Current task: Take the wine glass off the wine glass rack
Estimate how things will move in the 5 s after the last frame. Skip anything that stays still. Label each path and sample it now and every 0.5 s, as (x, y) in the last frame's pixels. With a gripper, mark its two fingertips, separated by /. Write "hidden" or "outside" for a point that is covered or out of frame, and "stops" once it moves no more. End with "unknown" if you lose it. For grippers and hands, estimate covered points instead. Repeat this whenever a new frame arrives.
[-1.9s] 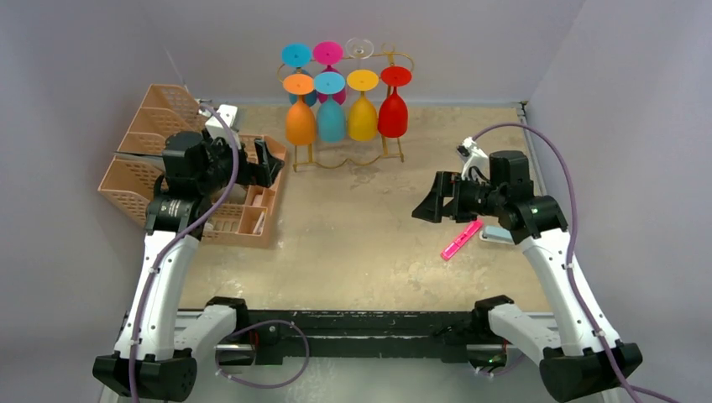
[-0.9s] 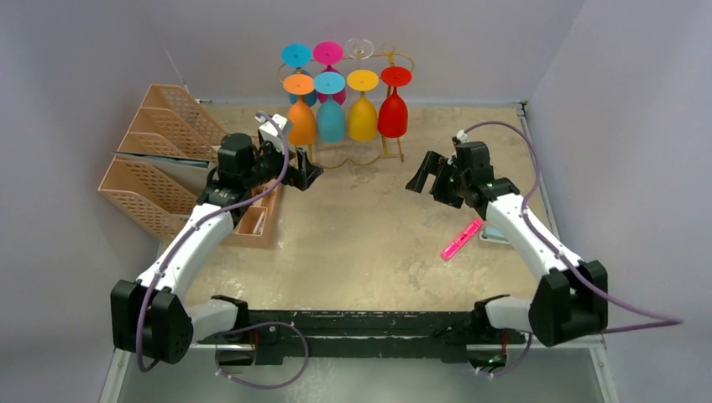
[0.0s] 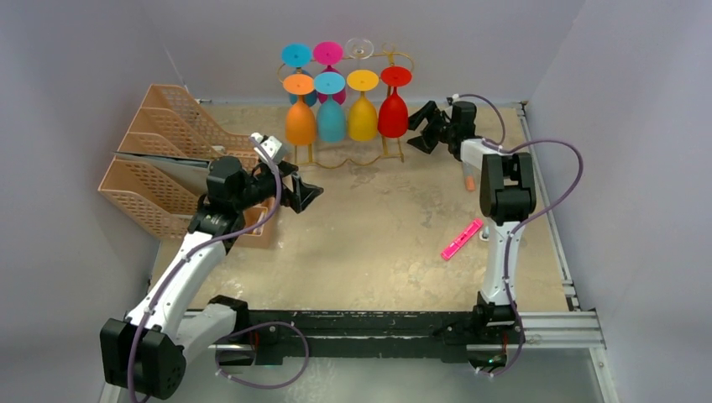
gold wire wine glass rack: (347, 110) (347, 110) (347, 114) (352, 118) (362, 126) (384, 141) (393, 144) stops
red wine glass: (394, 107) (394, 107) (394, 112) (397, 121) (408, 133) (433, 148) (443, 150) (450, 152) stops
yellow wine glass: (363, 110) (363, 110) (362, 114) (365, 120) (375, 131) (399, 147) (410, 151) (416, 153) stops
orange wine glass: (300, 114) (300, 114) (299, 115) (302, 117) (311, 125) (333, 144) (343, 149) (349, 153) stops
light blue wine glass: (330, 111) (330, 111) (330, 114) (333, 118) (342, 127) (365, 144) (376, 149) (383, 151) stops
blue wine glass: (300, 80) (300, 80) (303, 80) (309, 83) (320, 90) (337, 106) (346, 110) stops
magenta wine glass: (330, 78) (330, 78) (331, 80) (339, 84) (350, 92) (370, 107) (378, 111) stops
clear wine glass: (359, 75) (359, 75) (360, 78) (367, 84) (379, 93) (401, 108) (410, 111) stops
robot's left gripper: (299, 167)/(322, 188) (298, 175)/(320, 196) (296, 179)/(318, 200) (294, 181)/(317, 202) (293, 182)/(317, 203) (298, 184)/(318, 208) (303, 183)/(322, 207) (304, 172)/(325, 194) (287, 152)/(312, 179) (279, 171)/(307, 186) (279, 176)/(307, 191)
robot's right gripper: (397, 125)/(407, 141) (389, 129)/(397, 144) (377, 147)/(387, 161) (386, 162)/(401, 174) (395, 176)/(413, 185) (415, 188)/(434, 198) (429, 187)/(449, 198) (445, 171)/(466, 186) (471, 183)/(497, 202) (479, 180)/(506, 201) (469, 168)/(494, 189)

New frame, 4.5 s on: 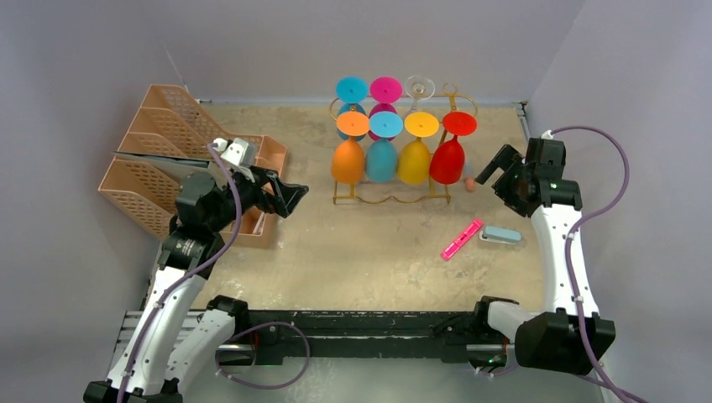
robot's left gripper: (279, 172)/(307, 187) (279, 176)/(307, 191) (277, 178)/(306, 191) (276, 180)/(305, 190) (276, 182)/(304, 193) (277, 182)/(305, 193) (280, 181)/(308, 193) (280, 180)/(307, 192) (278, 181)/(306, 192) (273, 183)/(302, 194) (275, 189)/(304, 196)
robot's right gripper: (479, 180)/(506, 201) (469, 167)/(494, 188) (469, 144)/(480, 160) (468, 124)/(473, 135) (470, 124)/(472, 127) (470, 122)/(471, 127) (468, 120)/(470, 124) (468, 122)/(468, 123) (469, 123)/(469, 123) (469, 126)/(469, 126) (473, 131)/(473, 131)

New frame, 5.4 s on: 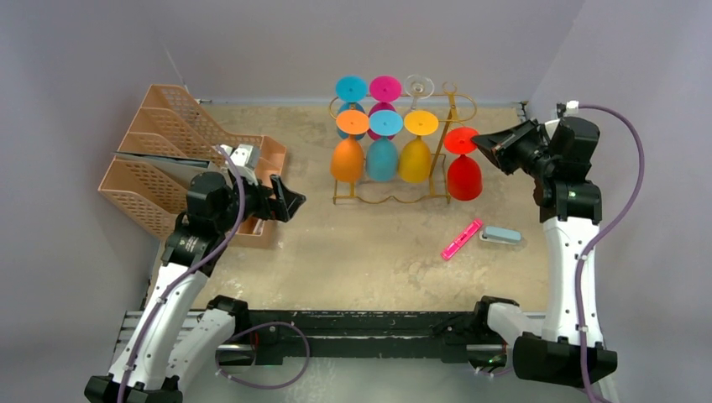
red wine glass: (464, 168) (454, 186) (428, 235) (406, 247) (383, 251) (375, 251) (370, 245) (369, 238) (370, 240) (364, 240) (355, 233)
robot's left gripper: (275, 189)/(304, 197) (286, 196)/(310, 207) (309, 228)/(323, 238) (329, 242)/(337, 251) (356, 255)/(361, 263) (365, 255)/(366, 259) (365, 258)/(365, 258) (364, 258)/(365, 262) (365, 253)/(367, 258) (359, 261)/(359, 262) (343, 269)/(342, 271)
robot's right gripper: (475, 138)/(475, 138) (461, 161)/(461, 161) (428, 218)/(428, 218) (402, 237)/(402, 237) (377, 246)/(377, 246) (373, 241)/(373, 241) (373, 249)/(375, 247) (374, 251)/(374, 251) (375, 252)/(375, 252) (388, 250)/(408, 242) (411, 237)/(437, 238)

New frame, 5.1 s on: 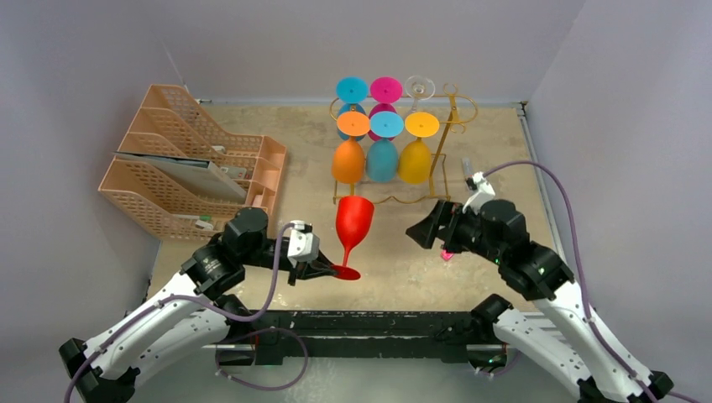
red wine glass: (353, 230) (349, 236) (360, 236) (360, 238) (364, 242) (366, 245) (373, 245) (380, 245) (395, 237) (381, 230) (348, 225)
robot's left gripper: (339, 271)/(339, 272) (331, 277)/(331, 279) (334, 277)/(334, 279) (334, 279)/(333, 281) (334, 282)/(334, 283) (335, 282)/(335, 284) (338, 276)/(333, 288) (334, 245)/(330, 282) (294, 206)/(319, 229) (273, 206)/(304, 220) (240, 204)/(277, 209)
robot's right gripper: (408, 229)/(433, 231) (404, 207)/(418, 213) (395, 206)/(403, 203) (380, 214)/(386, 211) (378, 219)/(381, 217) (369, 228)/(370, 227) (369, 233)/(369, 233) (380, 234)/(380, 234) (393, 227)/(393, 227) (377, 231)/(377, 231) (338, 229)/(338, 229)

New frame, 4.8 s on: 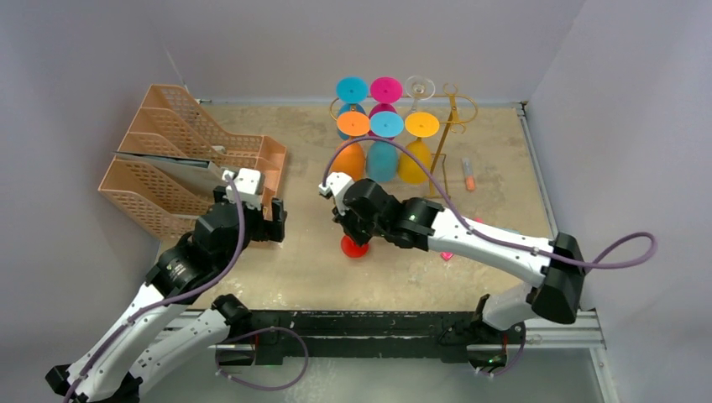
red wine glass: (356, 227) (333, 222) stops
robot's left gripper: (248, 203)/(284, 211) (224, 206)/(262, 206) (210, 208)/(249, 204) (212, 207)/(250, 203) (230, 200)/(268, 203) (245, 199)/(281, 206) (253, 200)/(288, 209) (255, 201)/(290, 210) (256, 201)/(291, 210) (264, 203)/(298, 214) (262, 203)/(297, 213)
robot's right gripper: (346, 230)/(346, 230) (321, 224)/(321, 224) (318, 223)/(319, 222) (318, 226)/(324, 219) (351, 210)/(372, 200) (419, 195)/(442, 199) (426, 138)/(440, 148) (431, 123)/(439, 132) (433, 121)/(434, 123) (436, 123)/(436, 123) (437, 126)/(437, 126)

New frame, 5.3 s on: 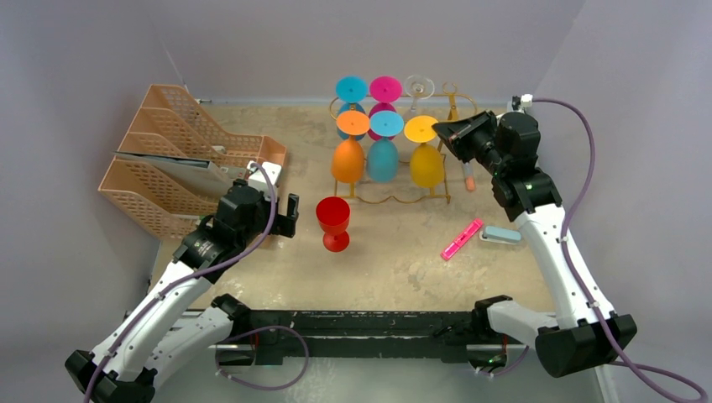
yellow wine glass: (425, 156) (423, 161) (420, 167) (413, 184) (401, 208) (384, 224) (379, 220) (379, 227) (380, 219) stops
robot's left gripper: (261, 202)/(296, 213) (262, 203)/(297, 214) (280, 202)/(312, 214) (307, 209)/(329, 216) (340, 211)/(350, 215) (367, 222)/(371, 226) (371, 223)/(371, 223) (368, 224)/(372, 228) (373, 230)/(375, 232) (375, 225)/(376, 227) (376, 232)/(376, 233)
robot's right gripper: (436, 126)/(436, 126) (434, 130)/(434, 130) (432, 136)/(432, 136) (426, 152)/(426, 152) (408, 183)/(408, 183) (386, 203)/(386, 203) (383, 206)/(383, 206) (378, 218)/(378, 218) (379, 207)/(379, 207) (378, 207)/(378, 207) (387, 211)/(398, 205)

